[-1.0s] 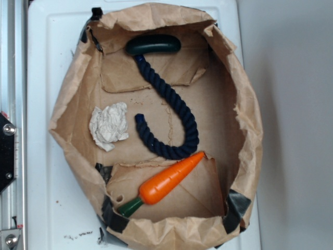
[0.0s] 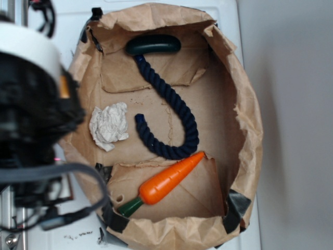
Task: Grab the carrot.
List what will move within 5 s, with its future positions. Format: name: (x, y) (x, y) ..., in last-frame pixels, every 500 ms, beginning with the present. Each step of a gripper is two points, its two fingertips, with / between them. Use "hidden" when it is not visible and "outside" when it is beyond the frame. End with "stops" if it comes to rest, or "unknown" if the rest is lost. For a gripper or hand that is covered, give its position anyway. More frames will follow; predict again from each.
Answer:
black robot gripper: (55, 94)/(52, 161) (121, 98)/(118, 160) (146, 102)/(146, 159) (131, 143)/(128, 196) (127, 151)/(125, 203) (137, 153)/(134, 204) (147, 155)/(142, 205) (163, 159)/(160, 206) (161, 162)/(169, 206) (154, 166)/(164, 190) (168, 146)/(171, 173)

